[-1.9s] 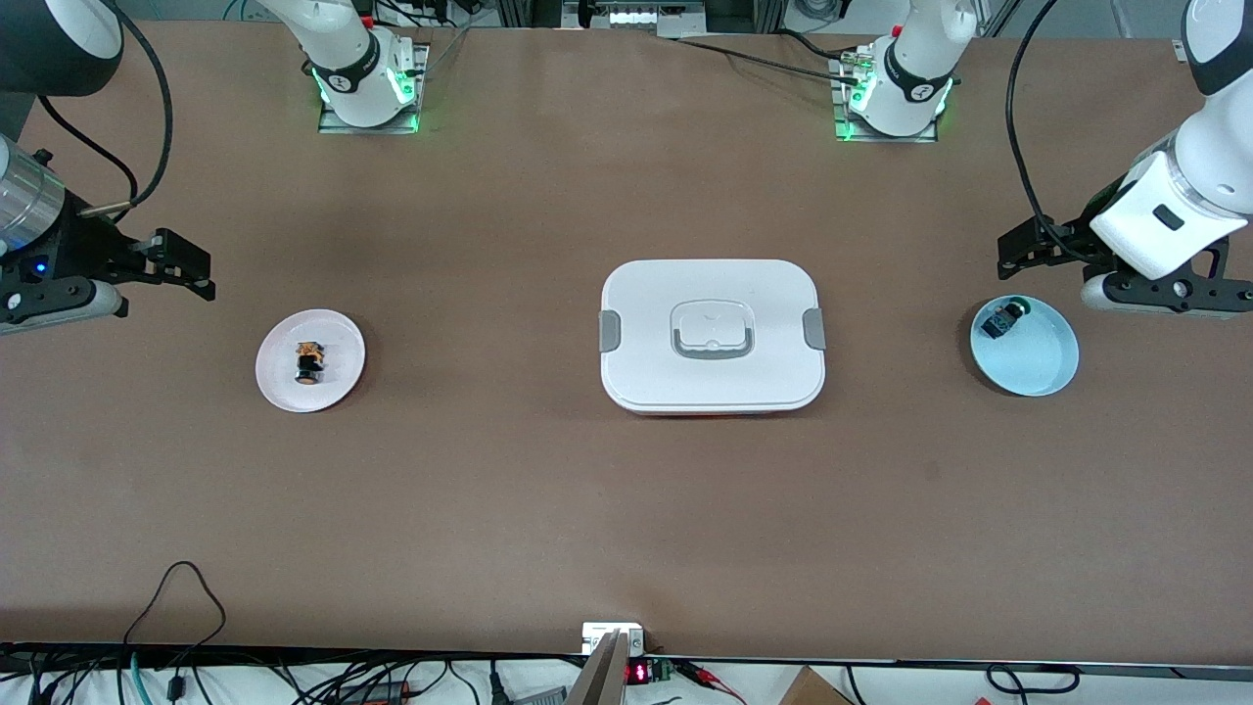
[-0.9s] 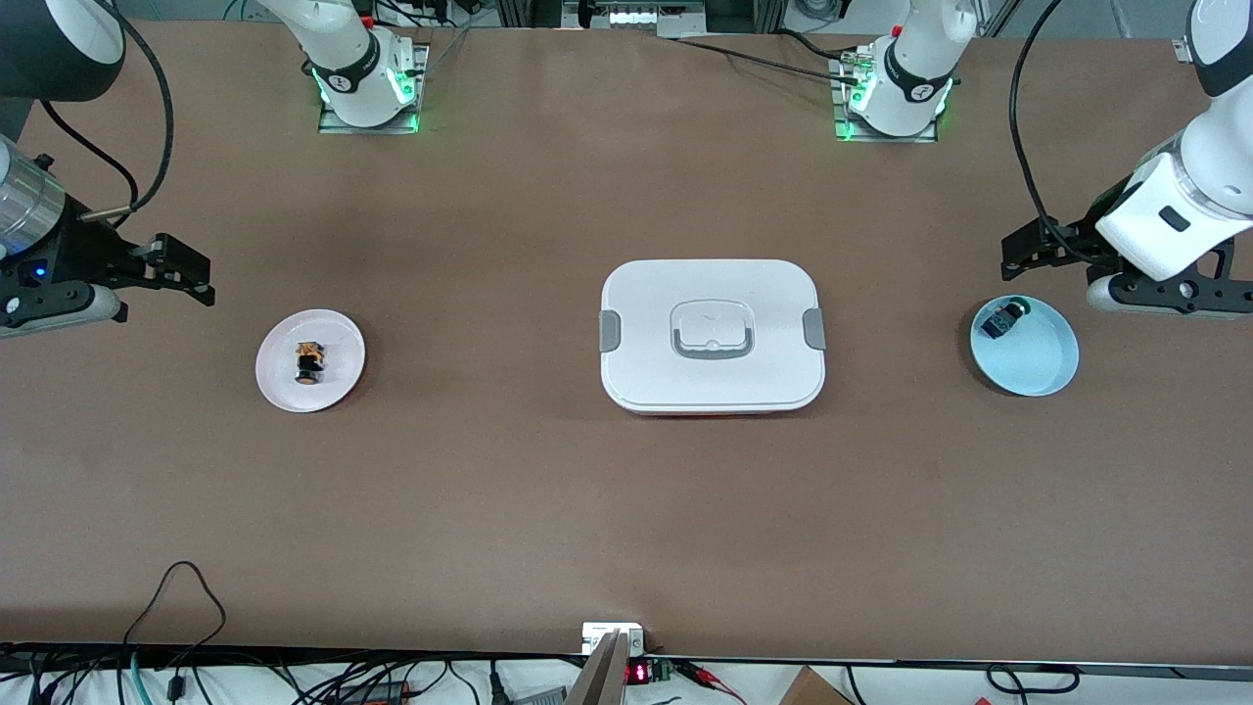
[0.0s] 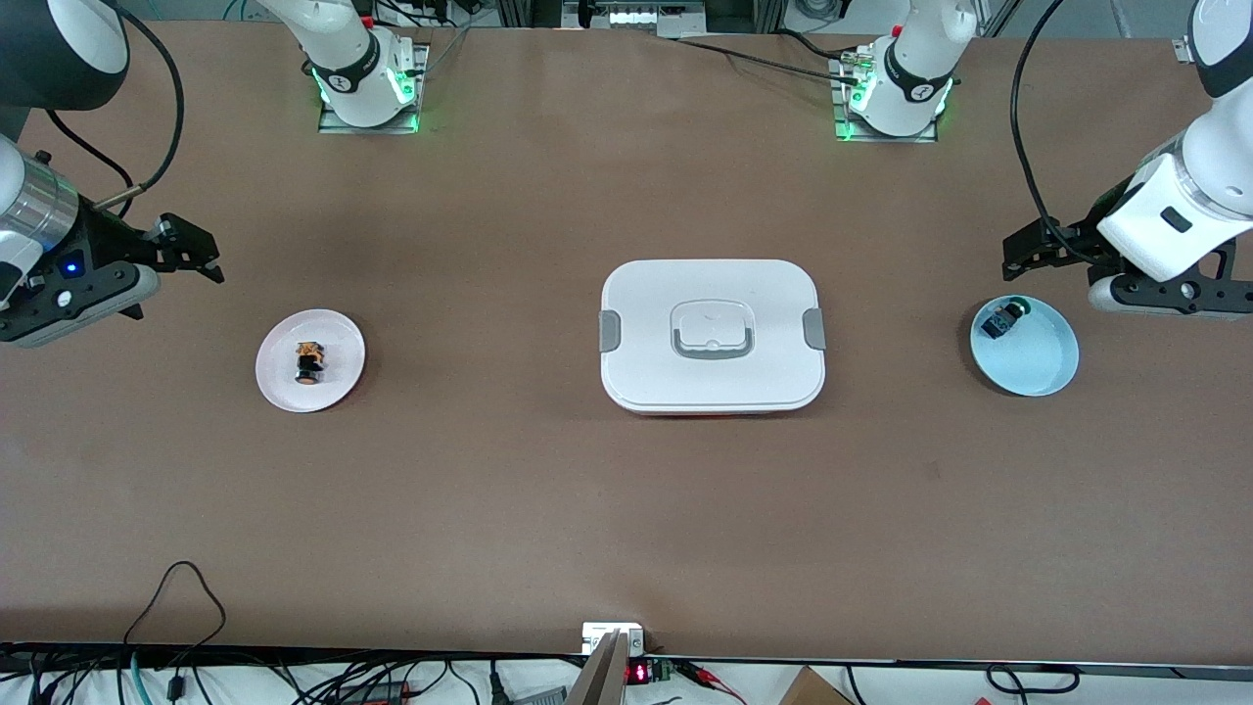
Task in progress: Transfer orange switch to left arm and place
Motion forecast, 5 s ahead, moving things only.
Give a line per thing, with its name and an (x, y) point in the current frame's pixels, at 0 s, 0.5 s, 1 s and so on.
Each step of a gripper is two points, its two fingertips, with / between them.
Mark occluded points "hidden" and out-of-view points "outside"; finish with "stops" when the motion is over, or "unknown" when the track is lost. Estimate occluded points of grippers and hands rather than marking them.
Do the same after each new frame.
robot's right gripper: (152, 311)/(224, 278) (193, 328)/(248, 282) (244, 365)/(273, 311) (293, 362)/(304, 311) (307, 360)/(310, 311) (307, 370)/(308, 323) (307, 375)/(308, 329) (305, 377)/(306, 330) (298, 373)/(304, 325) stops

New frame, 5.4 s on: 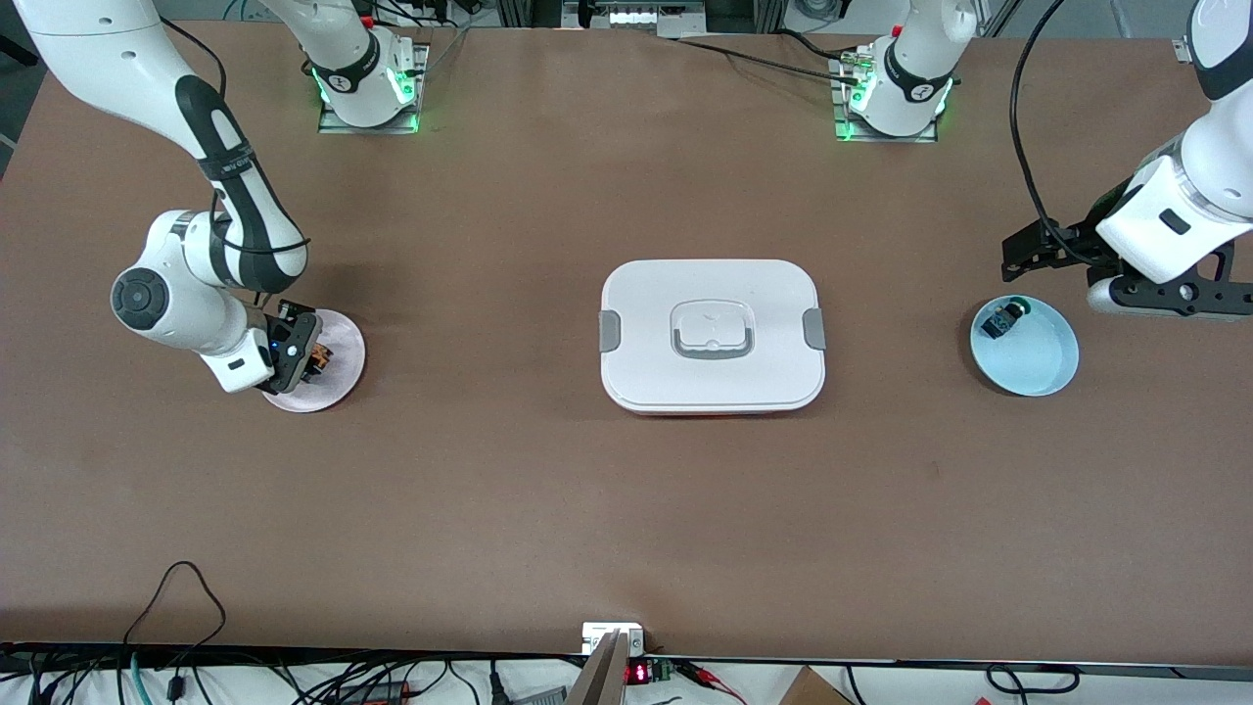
orange switch: (315, 362) (316, 362) (318, 361) (345, 365) (420, 352) (543, 309) (631, 276) (678, 266) (720, 257) stops
robot's left gripper: (1007, 273)/(1085, 279) (1007, 273)/(1085, 279) (1007, 273)/(1085, 279) (1006, 273)/(1084, 279) (1003, 273)/(1081, 279) (993, 270)/(1069, 278) (909, 248)/(965, 263) (842, 224)/(858, 240) (748, 231)/(742, 229) (739, 244)/(731, 238) (726, 248)/(722, 244)
robot's right gripper: (298, 376)/(318, 330) (301, 378)/(322, 333) (305, 376)/(321, 341) (323, 391)/(338, 353) (407, 377)/(418, 332) (553, 328)/(559, 277) (641, 299)/(648, 240) (684, 291)/(694, 229) (718, 285)/(730, 225) stops

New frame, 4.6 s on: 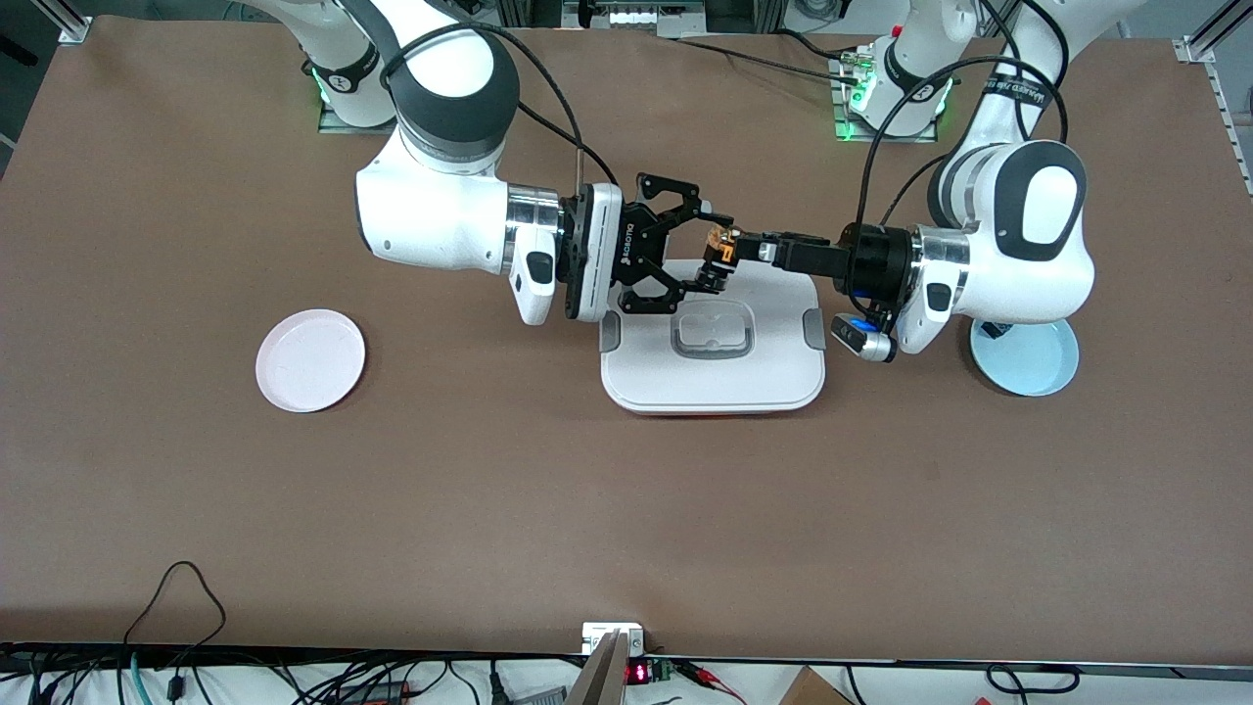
orange switch: (718, 260) (718, 261) (717, 262) (720, 262) (760, 277) (824, 302) (899, 312) hidden (1021, 367) stops
robot's left gripper: (737, 247)/(729, 240) (725, 248)/(722, 244) (726, 248)/(722, 244) (727, 247)/(722, 244) (755, 257)/(761, 261) (819, 277)/(840, 286) (900, 296)/(925, 312) (998, 324)/(1018, 345) (1038, 343)/(1052, 364) (1036, 341)/(1048, 363) (1035, 336)/(1045, 357)
robot's right gripper: (718, 285)/(731, 225) (716, 288)/(730, 228) (716, 288)/(730, 228) (703, 302)/(720, 225) (631, 351)/(648, 270) (515, 361)/(517, 281) (435, 351)/(451, 280) (335, 308)/(380, 256) (250, 277)/(314, 244) (206, 281)/(275, 252) (196, 290)/(269, 272)

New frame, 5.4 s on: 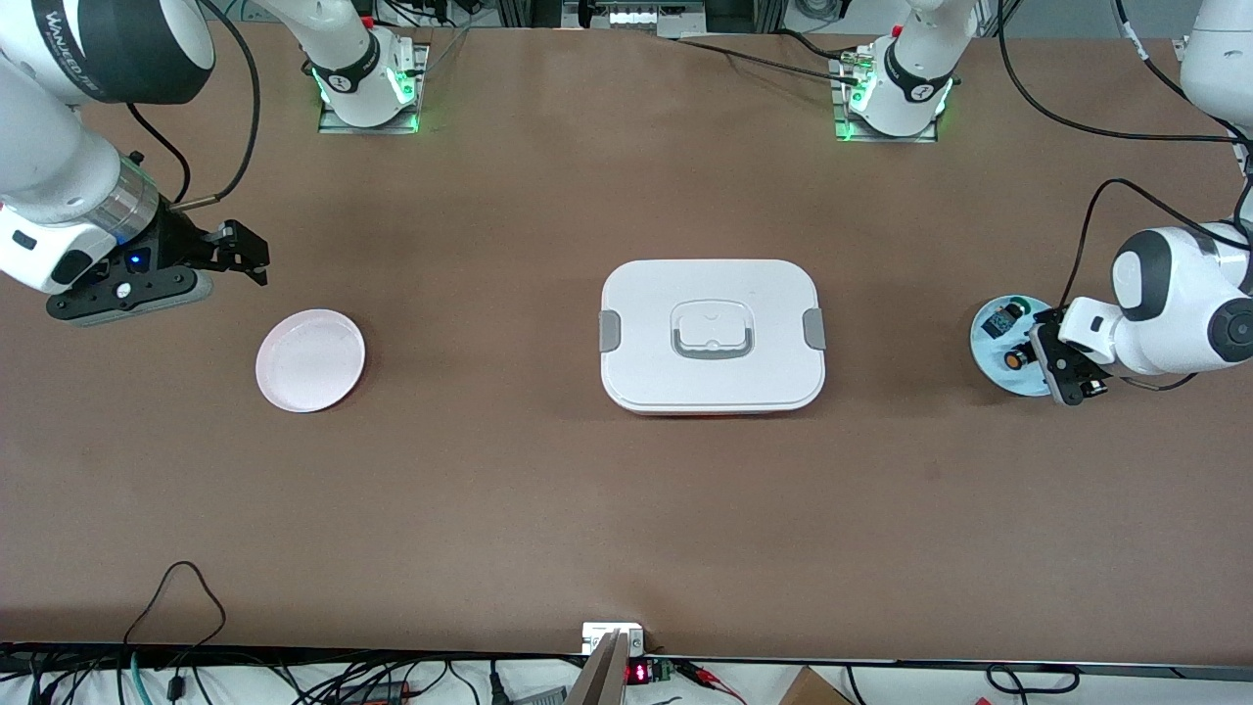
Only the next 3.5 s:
robot's left gripper: (1032, 332)/(1049, 374) (1037, 307)/(1068, 357) (1001, 277)/(1060, 310) (998, 300)/(1070, 311) (994, 301)/(1067, 312) (1002, 296)/(1079, 305) (1028, 307)/(1103, 306) (1031, 287)/(1105, 286)

